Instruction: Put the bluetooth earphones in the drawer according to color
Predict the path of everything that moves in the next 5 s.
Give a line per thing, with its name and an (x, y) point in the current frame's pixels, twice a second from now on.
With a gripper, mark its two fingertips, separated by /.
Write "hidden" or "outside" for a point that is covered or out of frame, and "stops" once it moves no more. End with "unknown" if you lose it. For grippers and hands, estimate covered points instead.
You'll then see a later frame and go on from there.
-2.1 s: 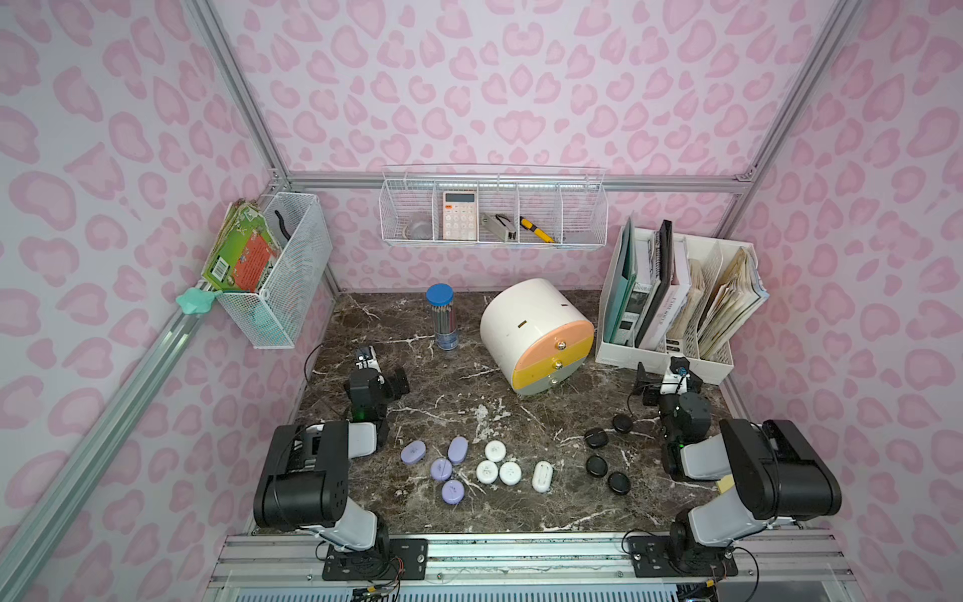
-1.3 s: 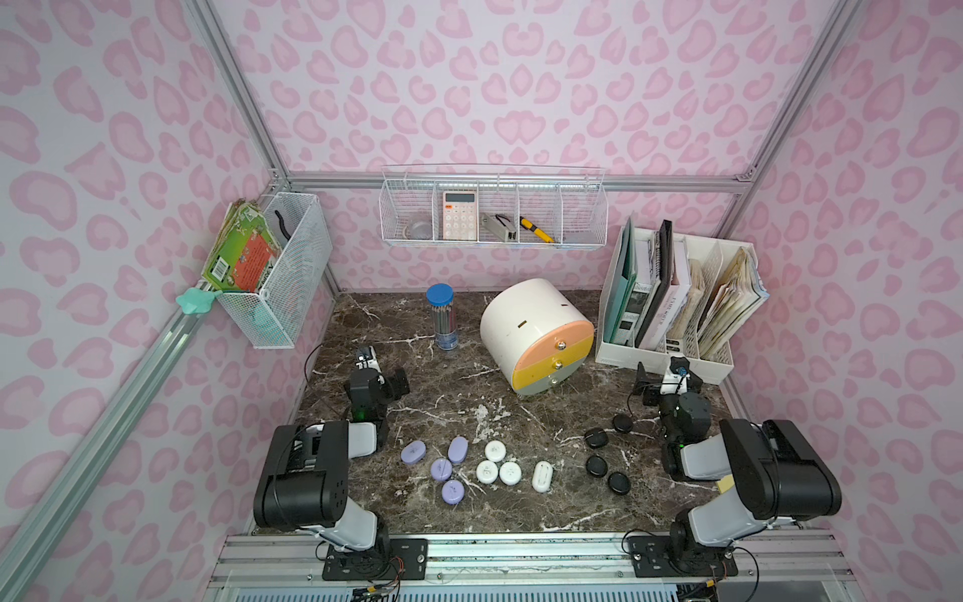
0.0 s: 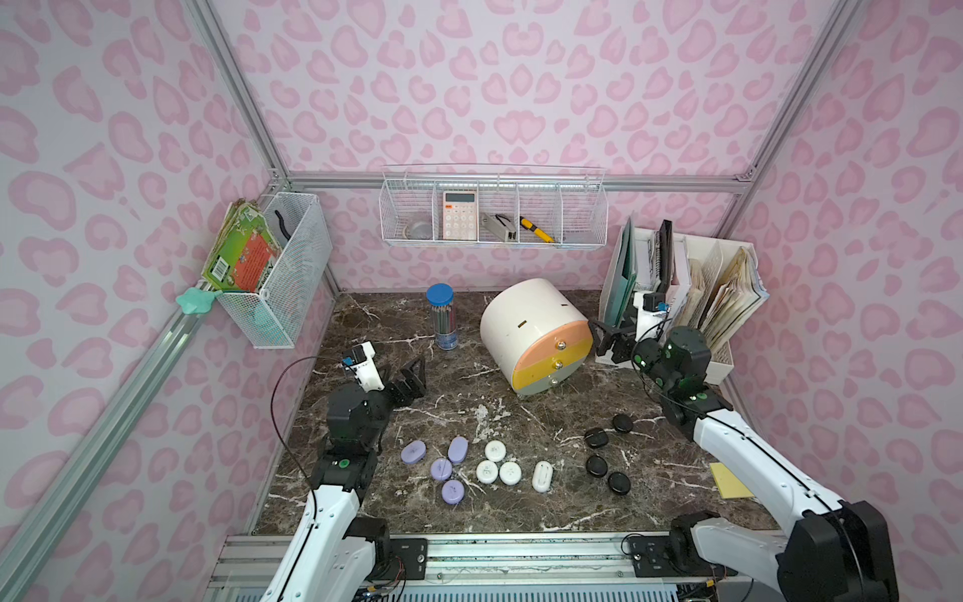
white round drawer cabinet: (536, 336) (535, 336) (525, 336) (518, 337) (516, 337) (505, 325) (502, 321) stops
orange drawer: (546, 334) (546, 334) (535, 337) (528, 337) (527, 337) (518, 323) (515, 318) stops
robot's left gripper: (390, 365)/(423, 357) (401, 374)/(431, 368) (404, 380)/(431, 366) (404, 386)/(428, 367) (404, 388)/(428, 369) (407, 387)/(430, 368) (414, 385)/(438, 369) (434, 379)/(460, 368) stops
robot's right gripper: (589, 321)/(622, 314) (558, 304)/(586, 299) (527, 307)/(554, 302) (550, 326)/(578, 319) (530, 370)/(552, 362) (505, 344)/(526, 340) (532, 352)/(555, 347) (542, 340)/(558, 337) (526, 329)/(536, 326) (518, 324)/(524, 323) (517, 323)/(523, 322)

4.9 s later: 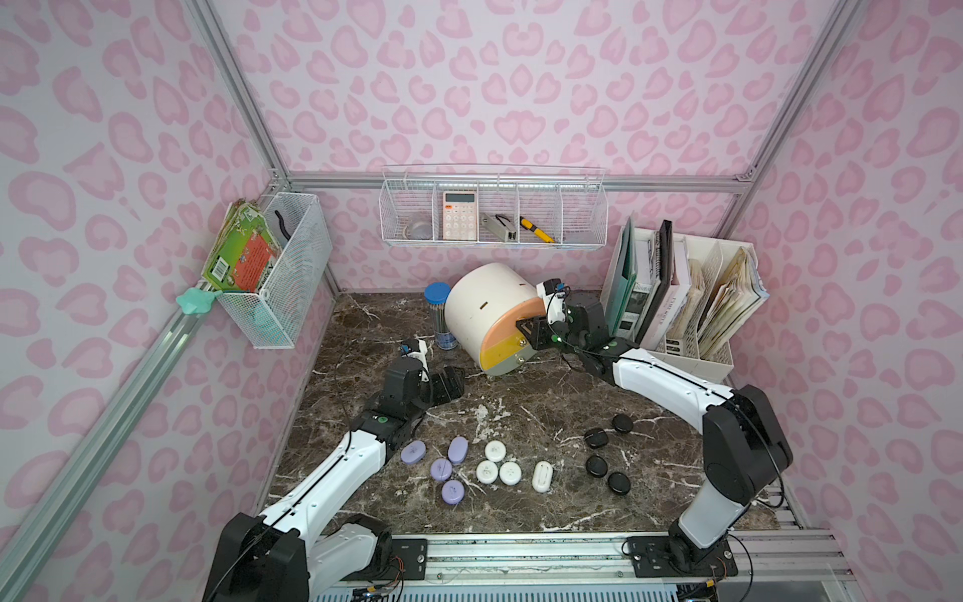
orange drawer: (512, 315) (517, 322) (529, 335) stops
white oval earphone case: (542, 476) (542, 476) (542, 476) (542, 476) (542, 476) (542, 476) hidden hidden hidden hidden (523, 388)
robot's left gripper: (435, 380)/(464, 371) (433, 379)/(462, 370) (429, 379)/(459, 370) (426, 380)/(456, 370) (419, 383)/(450, 371) stops
robot's right gripper: (517, 323)/(523, 322) (527, 335)/(534, 334) (545, 357)/(552, 355) (546, 366)/(564, 362) (545, 413)/(569, 403) (538, 464)/(563, 452) (530, 484)/(553, 473) (529, 482)/(548, 472) (539, 481)/(558, 472) (539, 475)/(552, 468) (506, 389)/(520, 381)

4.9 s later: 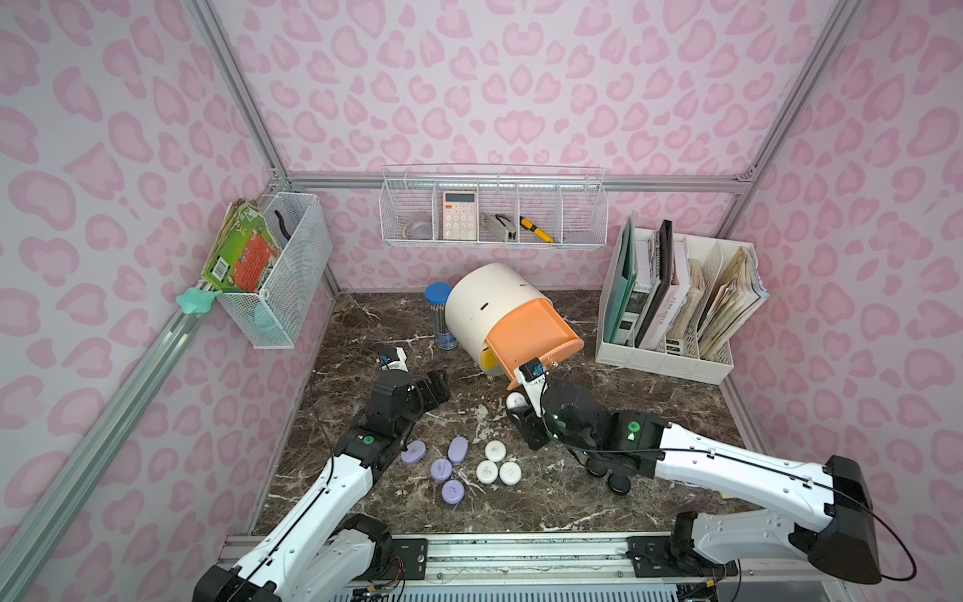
white oval earphone case: (518, 405) (543, 321) (543, 333) (543, 342) stops
robot's left gripper: (415, 384)/(446, 372) (415, 388)/(447, 375) (424, 384)/(456, 372) (437, 391)/(470, 382) (455, 430)/(490, 426) (471, 445)/(505, 444) (479, 453)/(504, 453) (482, 450)/(501, 450) (477, 424)/(498, 425) (476, 365)/(499, 367) (507, 343)/(528, 346)
robot's right gripper: (509, 412)/(522, 403) (534, 325)/(548, 320) (540, 317)/(557, 313) (542, 314)/(570, 305) (566, 350)/(601, 337) (585, 387)/(620, 381) (599, 399)/(632, 400) (597, 400)/(629, 401) (594, 403)/(625, 404) (582, 416)/(609, 415) (547, 445)/(575, 433)

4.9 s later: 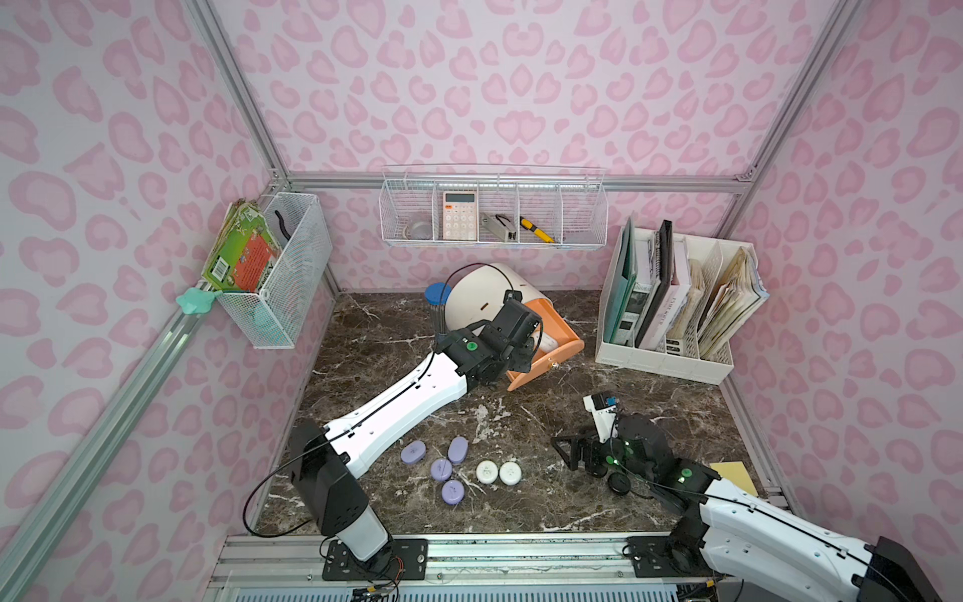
white round earphone case: (510, 473) (510, 473) (510, 473) (510, 473) (509, 472) (500, 442) (499, 368) (518, 333) (534, 322) stops
robot's left gripper: (504, 343)/(525, 347) (498, 343)/(536, 350) (460, 372)/(503, 375) (429, 404)/(470, 402) (423, 403)/(464, 398) (417, 403)/(458, 396) (411, 404)/(452, 396) (412, 405)/(453, 398) (412, 405)/(453, 398) (416, 406)/(457, 400) (440, 412)/(478, 410)
robot's right gripper: (552, 441)/(579, 431) (542, 454)/(571, 439) (531, 471)/(557, 448) (516, 489)/(537, 464) (501, 479)/(513, 464) (494, 458)/(507, 444) (483, 372)/(498, 361) (523, 319)/(539, 314) (524, 320)/(541, 315) (526, 310)/(550, 303) (558, 340)/(593, 329)

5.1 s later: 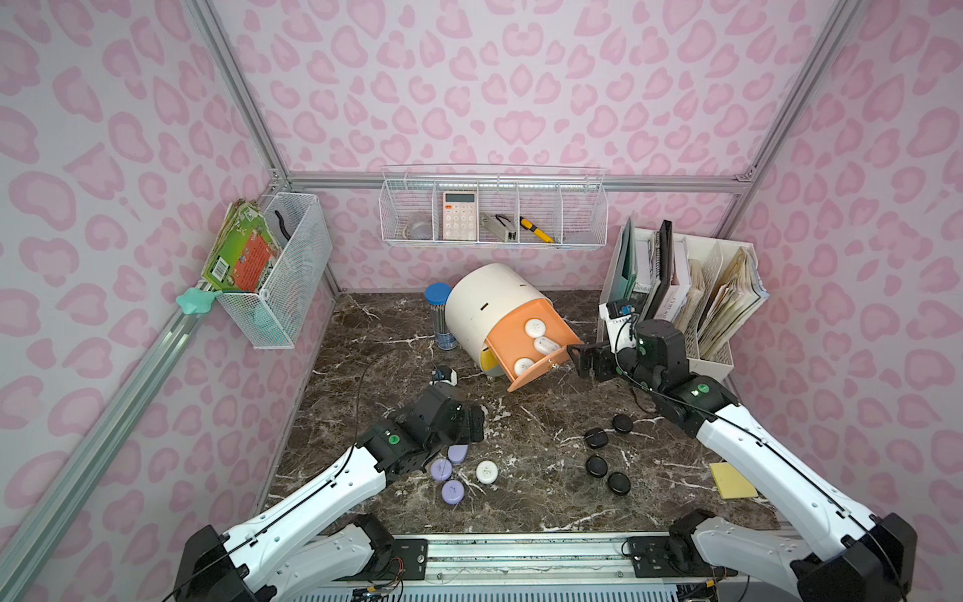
white round earphone case: (486, 471) hidden hidden hidden hidden hidden hidden hidden hidden hidden (521, 348)
robot's left gripper: (447, 417)/(483, 415) (472, 452)/(506, 456) (471, 471)/(505, 476) (483, 474)/(508, 478) (487, 472)/(509, 476) (490, 426)/(513, 430) (492, 367)/(516, 372) (506, 334)/(529, 339) (504, 331)/(528, 337) (493, 318)/(530, 325) (469, 286)/(505, 288)
robot's right gripper: (568, 348)/(603, 337) (591, 377)/(627, 370) (588, 378)/(623, 370) (588, 378)/(623, 370) (588, 377)/(623, 370) (587, 382)/(622, 375) (586, 386)/(620, 380) (584, 389)/(616, 383) (579, 394)/(610, 387) (574, 397)/(603, 390) (567, 386)/(584, 381)

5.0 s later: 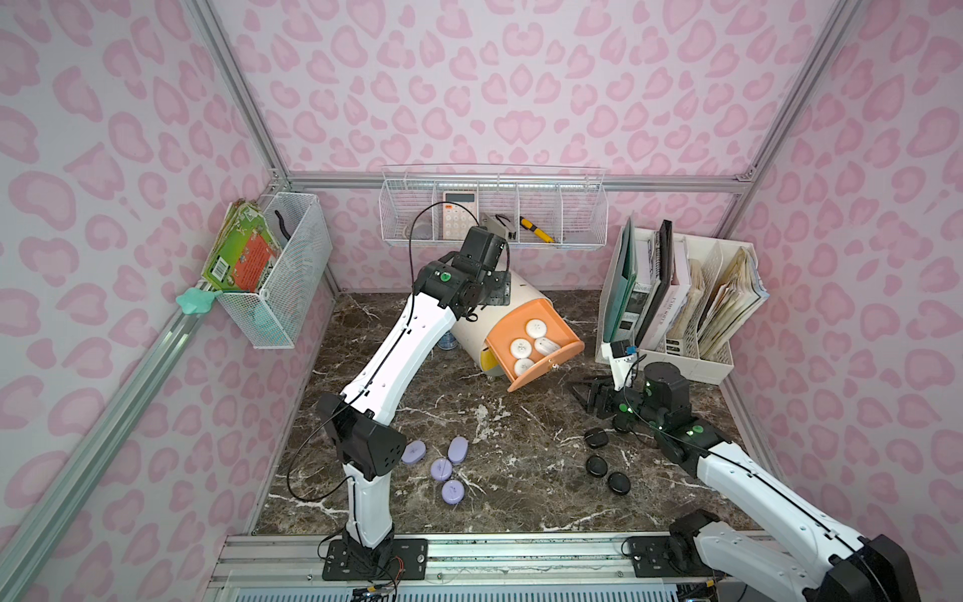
orange drawer: (533, 340) (533, 338) (528, 332) (517, 320) (515, 318) (514, 318) stops
robot's left gripper: (468, 286)/(503, 287) (471, 290)/(494, 290) (475, 289)/(498, 289) (476, 290)/(498, 289) (473, 304)/(500, 303) (457, 340)/(491, 336) (440, 374)/(472, 369) (448, 359)/(485, 354) (453, 345)/(489, 341) stops
robot's right gripper: (567, 384)/(583, 379) (559, 358)/(567, 357) (545, 338)/(551, 337) (526, 328)/(531, 327) (524, 332)/(531, 330) (520, 329)/(527, 328) (528, 347)/(537, 346) (524, 346)/(533, 347) (522, 345)/(531, 346) (513, 342)/(521, 342) (512, 342)/(518, 343)

